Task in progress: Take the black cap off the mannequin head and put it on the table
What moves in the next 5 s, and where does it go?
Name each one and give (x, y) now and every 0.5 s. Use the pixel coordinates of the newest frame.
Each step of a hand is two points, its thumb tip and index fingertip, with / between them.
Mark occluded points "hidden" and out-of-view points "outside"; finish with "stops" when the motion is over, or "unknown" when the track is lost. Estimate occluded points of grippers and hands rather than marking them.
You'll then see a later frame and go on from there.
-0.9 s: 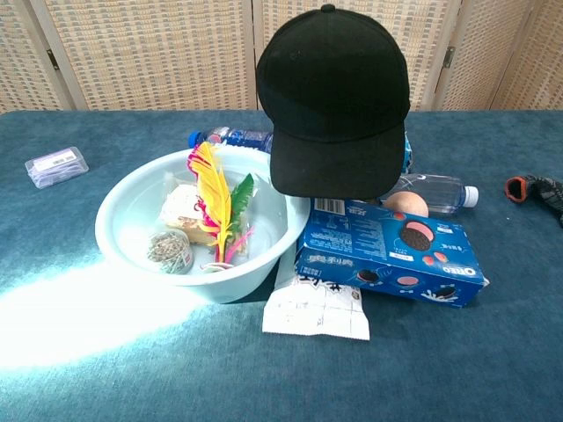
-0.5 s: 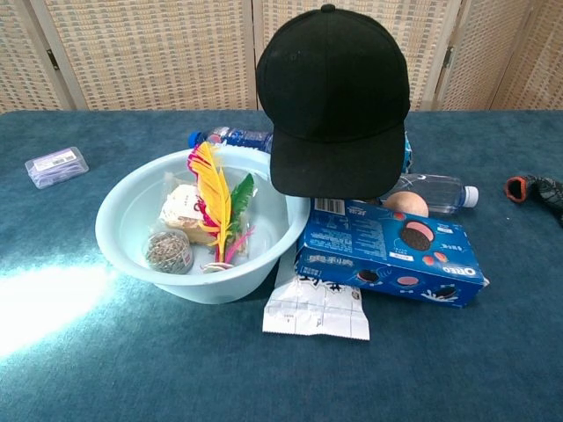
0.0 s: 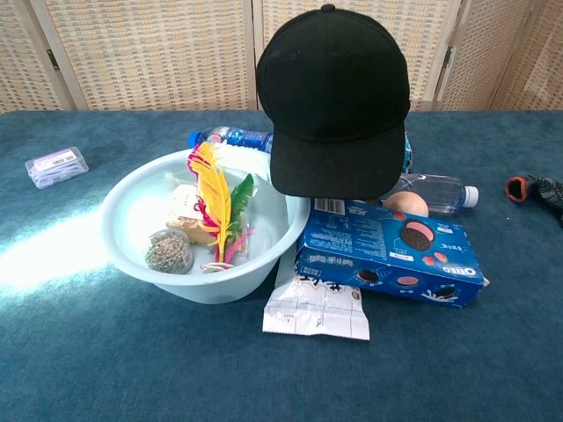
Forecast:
black baseball cap: (333, 104) (333, 104) (333, 104) (333, 104) (333, 104) (333, 104) (333, 104) (334, 102) (334, 94) (335, 79) (335, 53)
brown egg: (406, 209) (406, 209) (406, 209) (406, 209) (406, 209) (406, 209) (406, 209) (406, 209) (410, 210) (433, 213) (437, 214)
five-fingered robot hand: outside (86, 200)/(146, 128) (206, 225)/(255, 174) (275, 214)/(313, 165) (305, 215)/(342, 168) (311, 207)/(349, 154) (323, 207)/(359, 150) (328, 200)/(360, 142) (321, 172)/(350, 124) (320, 138)/(330, 114) (340, 72)/(340, 52)

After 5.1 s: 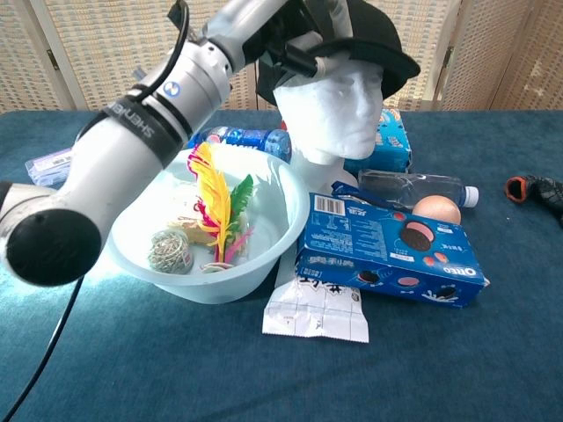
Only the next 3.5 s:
black baseball cap: (335, 47) (335, 39) (312, 34) (252, 42) (157, 63) (128, 113) (122, 135) (112, 144)
five-fingered robot hand: (345, 57)/(344, 37) (351, 23)/(346, 0) (335, 0)/(325, 0) outside (122, 8)/(114, 0) (113, 79)/(109, 62) (81, 138)/(85, 126) (43, 172)/(66, 124)

